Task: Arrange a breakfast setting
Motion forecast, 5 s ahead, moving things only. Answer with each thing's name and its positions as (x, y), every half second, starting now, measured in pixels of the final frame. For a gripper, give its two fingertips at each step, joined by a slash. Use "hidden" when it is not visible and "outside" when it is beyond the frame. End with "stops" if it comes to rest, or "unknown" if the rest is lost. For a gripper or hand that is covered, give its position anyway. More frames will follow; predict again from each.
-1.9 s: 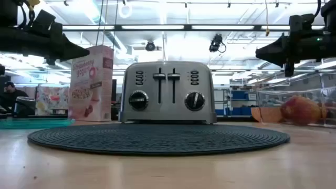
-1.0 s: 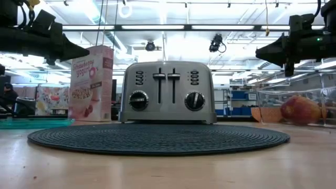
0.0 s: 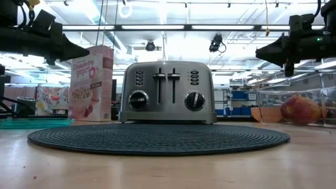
robot's left gripper: (89, 54)/(90, 53) (89, 54)/(90, 53) (89, 53)/(90, 53) (90, 47)/(90, 46) (98, 24)/(97, 22) outside outside (75, 50)/(75, 49) (68, 90)/(71, 91) (40, 116)/(42, 121) (41, 117)/(43, 124)
robot's right gripper: (254, 53)/(254, 56) (254, 53)/(254, 56) (254, 53)/(254, 55) (257, 36)/(257, 39) (252, 19)/(251, 23) outside outside outside outside outside/(201, 4) outside/(200, 5)

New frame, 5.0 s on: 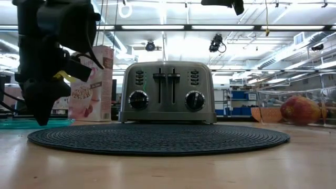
translucent teal plate: (32, 123) (32, 123) (31, 123) (30, 123) (33, 116) (56, 93) (94, 68) (122, 74) (111, 122) (107, 126) (104, 129)
robot's left gripper: (41, 117)/(43, 124) (37, 125)/(39, 129) (38, 126)/(39, 128) (33, 126)/(34, 128) (33, 122)/(33, 122) (55, 79)/(54, 79) (42, 62)/(42, 62) (58, 77)/(57, 77) (47, 116)/(45, 117) (48, 118)/(34, 121) (41, 87)/(9, 89)
robot's right gripper: outside/(200, 5) outside/(200, 5) outside/(200, 5) outside/(200, 5) outside/(199, 2) (201, 1)/(204, 9) outside outside outside/(241, 3) outside/(237, 13) outside

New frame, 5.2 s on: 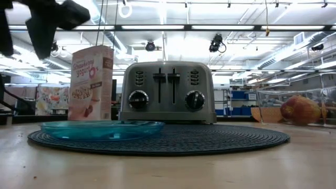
robot's left gripper: (46, 60)/(11, 53) outside outside outside outside outside outside stops

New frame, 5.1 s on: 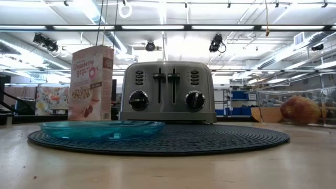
robot's left gripper: outside outside outside outside outside outside outside (201, 1)/outside outside outside outside

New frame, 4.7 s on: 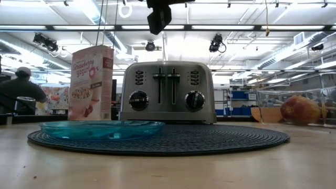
wooden spoon: hidden hidden hidden hidden hidden hidden hidden (232, 30) (238, 79) (258, 108) (258, 117)
robot's left gripper: outside outside outside outside outside outside outside outside (90, 4)/outside stops
robot's right gripper: outside outside outside outside outside outside outside (203, 25)/(204, 27) (216, 96)/(218, 97) (242, 110)/(243, 110) (243, 120)/(245, 120)

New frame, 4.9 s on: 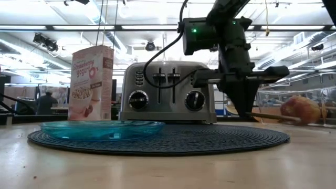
wooden spoon: (260, 115) (251, 127) stops
robot's left gripper: (88, 4)/outside (88, 4)/outside (88, 4)/outside (89, 4)/outside (89, 3)/outside outside outside (124, 8)/outside stops
robot's right gripper: (245, 119)/(247, 119) (239, 130)/(241, 130) (238, 130)/(243, 130) (239, 125)/(245, 124) (222, 58)/(227, 59) (245, 54)/(253, 53) (251, 95)/(260, 92) (258, 112)/(264, 108) (259, 113)/(264, 110) (259, 113)/(263, 111) (260, 113)/(260, 112)

